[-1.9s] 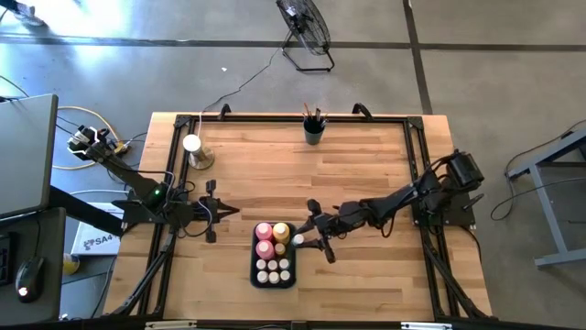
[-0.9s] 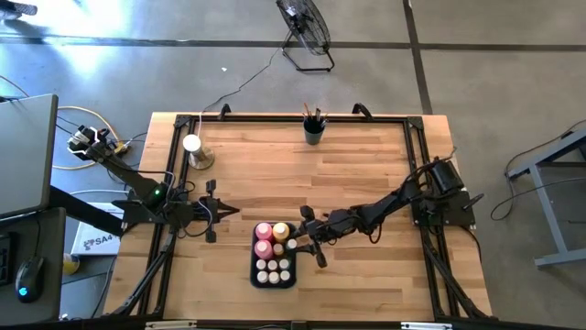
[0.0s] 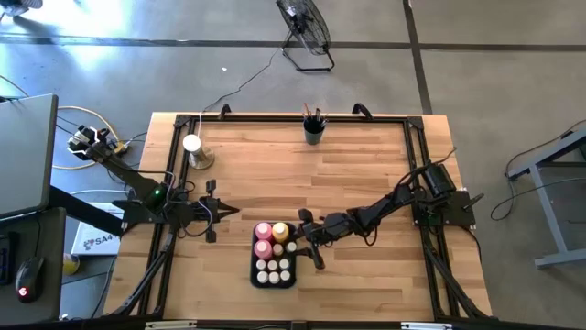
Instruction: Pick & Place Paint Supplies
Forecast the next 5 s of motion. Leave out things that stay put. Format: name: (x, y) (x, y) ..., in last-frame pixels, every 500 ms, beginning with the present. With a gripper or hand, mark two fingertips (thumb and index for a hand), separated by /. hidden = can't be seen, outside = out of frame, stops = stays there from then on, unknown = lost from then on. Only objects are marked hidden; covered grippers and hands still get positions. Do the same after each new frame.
robot's right gripper: (288, 255)/(285, 244) (291, 257)/(286, 242) (306, 246)/(303, 237) (302, 260)/(302, 260) (300, 261)/(300, 261) (292, 273)/(292, 273) (291, 268)/(291, 268) (291, 262)/(291, 262) (292, 256)/(292, 256) (297, 253)/(297, 253) (308, 237)/(308, 237)

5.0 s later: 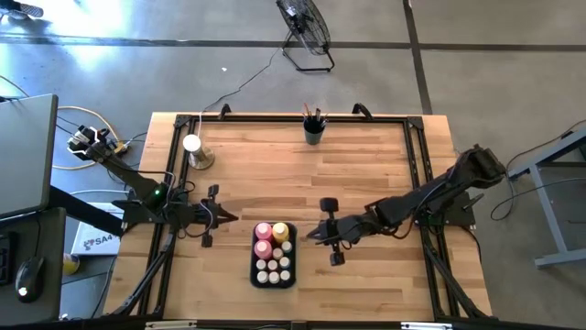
robot's left gripper: (239, 219)/(239, 219) (241, 210)/(241, 210) (233, 200)/(233, 200) (221, 194)/(221, 194) (213, 196)/(213, 196) (217, 212)/(217, 212) (222, 223)/(222, 223) (222, 225)/(222, 225) (222, 224)/(222, 224) stops
robot's right gripper: (308, 237)/(308, 237) (321, 228)/(321, 228) (344, 213)/(344, 213) (359, 205)/(359, 205) (368, 201)/(368, 201) (373, 200)/(373, 199) (376, 202)/(376, 202) (390, 189)/(390, 189) (382, 208)/(382, 208) (378, 217)/(378, 217) (374, 214)/(374, 214)

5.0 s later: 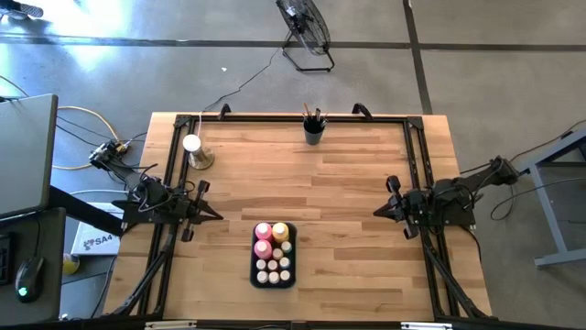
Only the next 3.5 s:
tattooed human hand: outside outside outside outside (1, 305)/(11, 304) (6, 290)/(18, 277) (10, 280)/(26, 260) (11, 280)/(27, 260)

